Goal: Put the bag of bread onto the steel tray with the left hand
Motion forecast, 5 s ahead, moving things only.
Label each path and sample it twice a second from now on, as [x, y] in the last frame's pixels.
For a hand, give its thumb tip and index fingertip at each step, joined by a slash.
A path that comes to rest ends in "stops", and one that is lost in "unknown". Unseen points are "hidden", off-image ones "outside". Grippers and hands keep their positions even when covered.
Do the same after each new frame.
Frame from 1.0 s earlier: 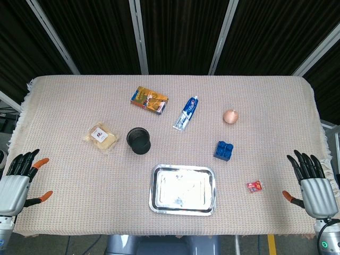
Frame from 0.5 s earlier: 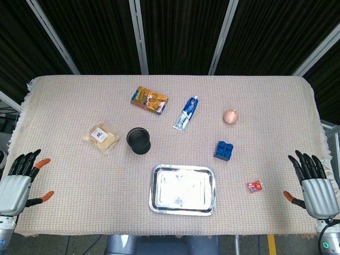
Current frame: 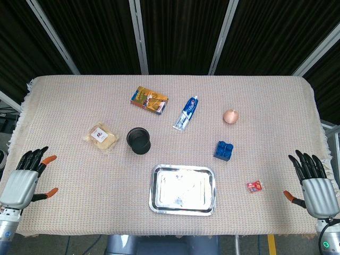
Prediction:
bag of bread: [101, 138] [101, 138] [101, 138] [103, 138] [110, 137] [122, 148] [139, 168] [163, 181] [182, 195] [183, 198] [183, 198]
left robot hand: [57, 189]/[56, 157] [78, 174]/[83, 141] [93, 157]/[101, 124] [99, 150]/[105, 118] [109, 146]/[113, 125] [120, 156]/[125, 136] [135, 175]/[144, 155] [157, 186]/[169, 169] [169, 193]/[192, 163] [145, 179]/[162, 150] [101, 171]/[108, 140]
right robot hand: [284, 191]/[289, 155] [285, 192]/[290, 156] [288, 192]/[294, 156] [290, 192]/[296, 156] [291, 192]/[297, 156] [290, 192]/[295, 155] [289, 191]/[294, 155] [288, 192]/[293, 156] [288, 192]/[294, 155] [287, 191]/[292, 154] [284, 189]/[288, 152]

